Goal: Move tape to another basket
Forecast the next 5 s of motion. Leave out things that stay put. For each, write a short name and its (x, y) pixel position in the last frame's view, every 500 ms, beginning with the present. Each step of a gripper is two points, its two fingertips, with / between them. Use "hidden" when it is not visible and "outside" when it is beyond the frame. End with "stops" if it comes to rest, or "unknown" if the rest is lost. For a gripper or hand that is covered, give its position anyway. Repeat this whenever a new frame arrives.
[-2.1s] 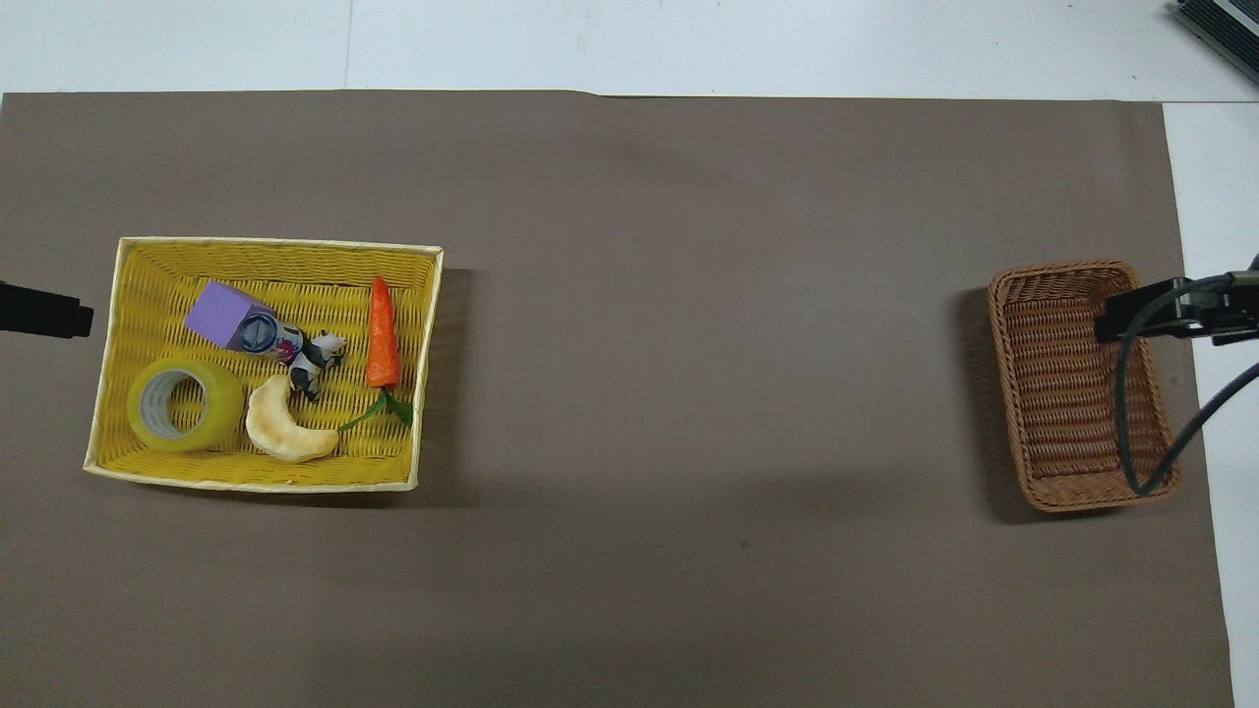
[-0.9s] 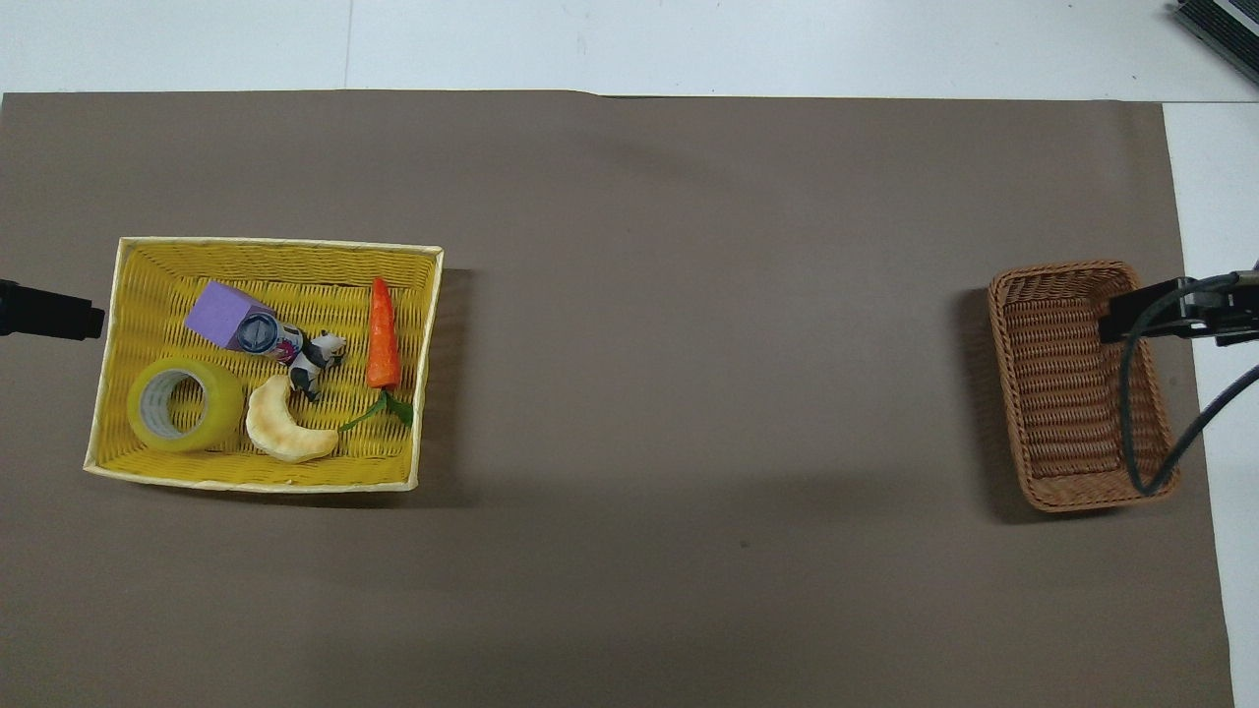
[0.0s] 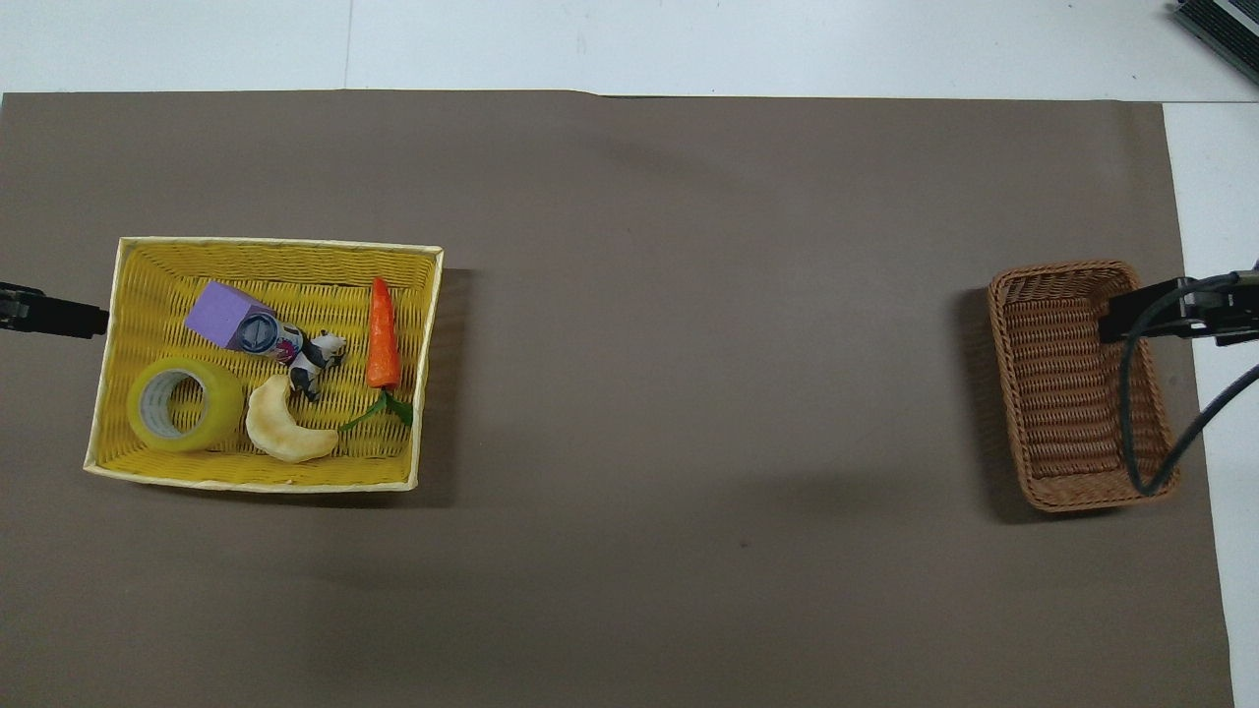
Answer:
yellow tape roll: (185, 403) (185, 403) (185, 403) (185, 403) (185, 403) (183, 403) (210, 356) (346, 311) (490, 281) (573, 286) (623, 301)
robot's left gripper: (95, 319)/outside (144, 353)/(73, 313) (170, 364)/(114, 320) (178, 382)/(129, 337) (180, 395)/(143, 360) (164, 385)/(153, 375) (155, 342)/(140, 332) (308, 296)/(291, 293) (461, 280)/(444, 280) (539, 285)/(523, 287) (598, 304)/(581, 307)
robot's right gripper: (1219, 331)/(1109, 329) (1218, 331)/(1109, 329) (1218, 331)/(1108, 330) (1217, 331)/(1108, 330) (1217, 331)/(1108, 330) (1209, 331)/(1099, 330) (1171, 323)/(1070, 322) (1093, 336)/(1008, 330) (977, 321)/(913, 318) (851, 318)/(789, 324) (748, 323)/(684, 338)

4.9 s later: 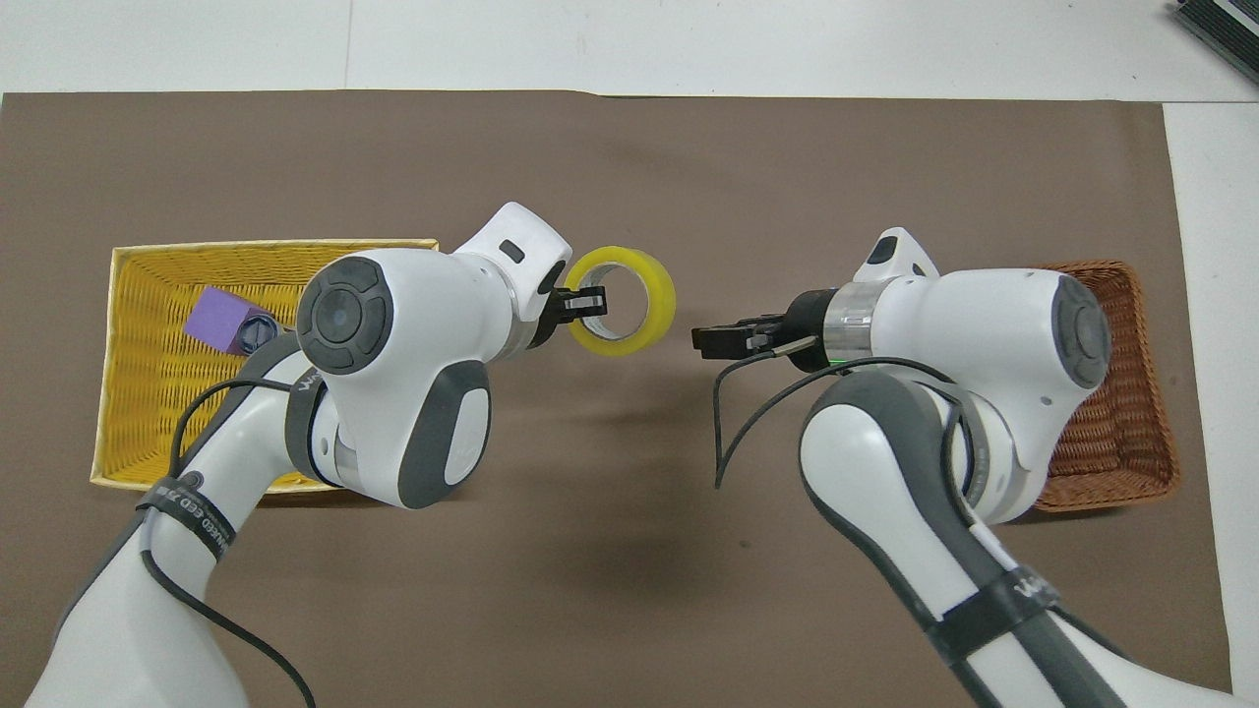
yellow tape roll: (620, 301) (632, 301) (636, 305) (643, 293) (643, 281) (643, 279) (643, 278) (683, 268) (717, 264) (802, 280) (927, 281)
robot's left gripper: (584, 300)/(568, 302) (599, 302)/(582, 305) (604, 305)/(588, 308) (610, 296)/(593, 299) (613, 286)/(596, 289) (614, 283)/(593, 288) (616, 281)/(543, 298) (460, 284)/(375, 288) (225, 282)/(125, 262) (122, 329)/(7, 307) (113, 329)/outside
robot's right gripper: (766, 325)/(703, 339) (737, 311)/(675, 323) (724, 288)/(661, 296) (703, 290)/(643, 298) (669, 276)/(649, 276) (659, 274)/(659, 274) (658, 273)/(658, 273) (697, 267)/(697, 267) (734, 261)/(734, 261) (813, 281)/(813, 281) (947, 286)/(947, 286)

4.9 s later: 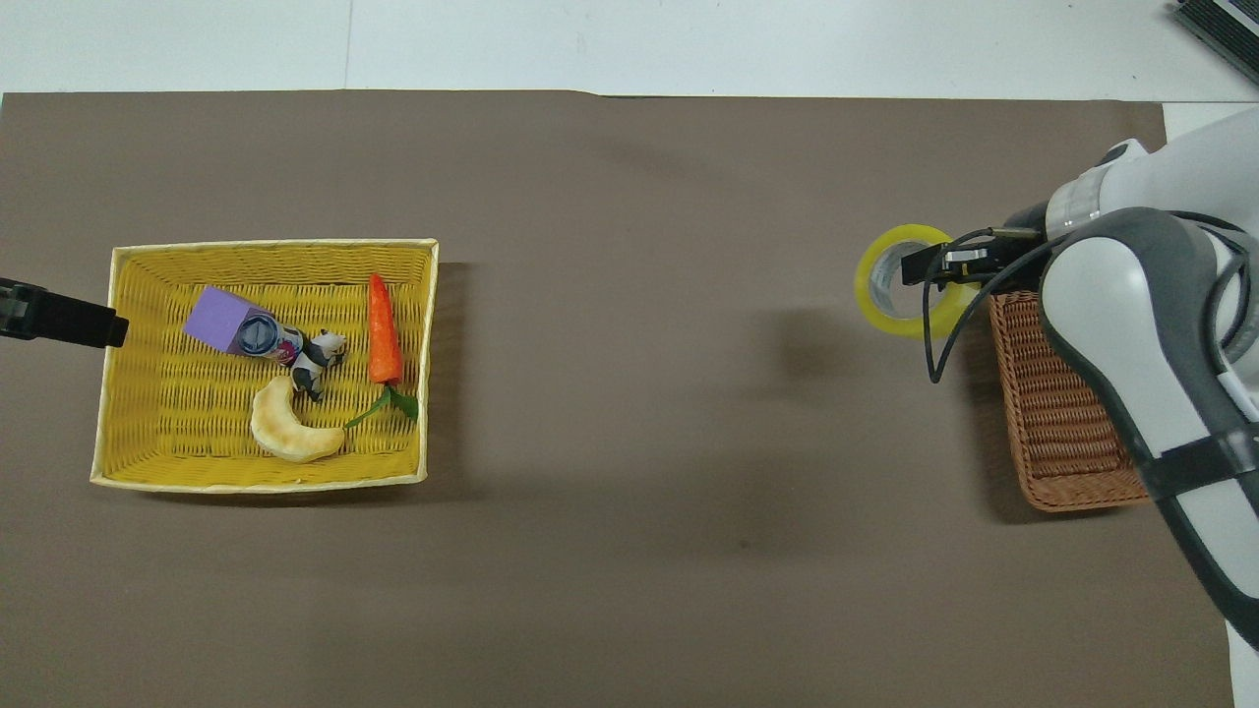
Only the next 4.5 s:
yellow tape roll: (915, 279) (1035, 300) (1099, 364) (1081, 376) (1077, 379) (1088, 371) stops
robot's right gripper: (934, 284)/(934, 284) (1062, 300)/(1062, 300) (1130, 365)/(1130, 365) (1152, 394)/(1094, 390) (1165, 369)/(1079, 365) (1167, 382)/(1082, 382) (1173, 312)/(1086, 301) (1167, 271)/(1069, 266) (1213, 272)/(1104, 268) (1190, 286)/(1085, 277)

